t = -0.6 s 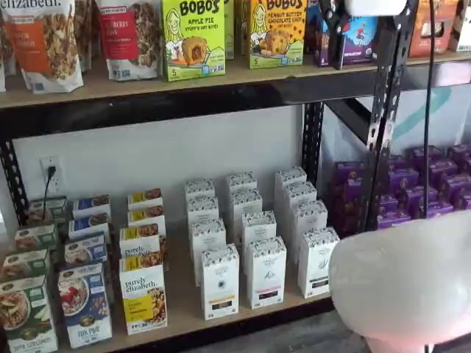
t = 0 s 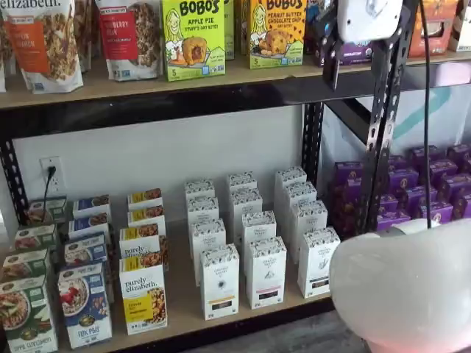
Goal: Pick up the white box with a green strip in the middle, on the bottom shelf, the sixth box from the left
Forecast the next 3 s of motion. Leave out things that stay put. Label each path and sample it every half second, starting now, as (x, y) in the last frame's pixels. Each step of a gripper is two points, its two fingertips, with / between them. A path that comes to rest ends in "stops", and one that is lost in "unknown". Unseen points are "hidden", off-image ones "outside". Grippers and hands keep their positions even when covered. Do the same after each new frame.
black two-finger gripper: (333, 89)/(378, 85) (318, 141)/(364, 137) (309, 183)/(350, 177) (301, 224)/(337, 217) (301, 239)/(336, 232) (300, 254)/(334, 246) (300, 263)/(333, 255)

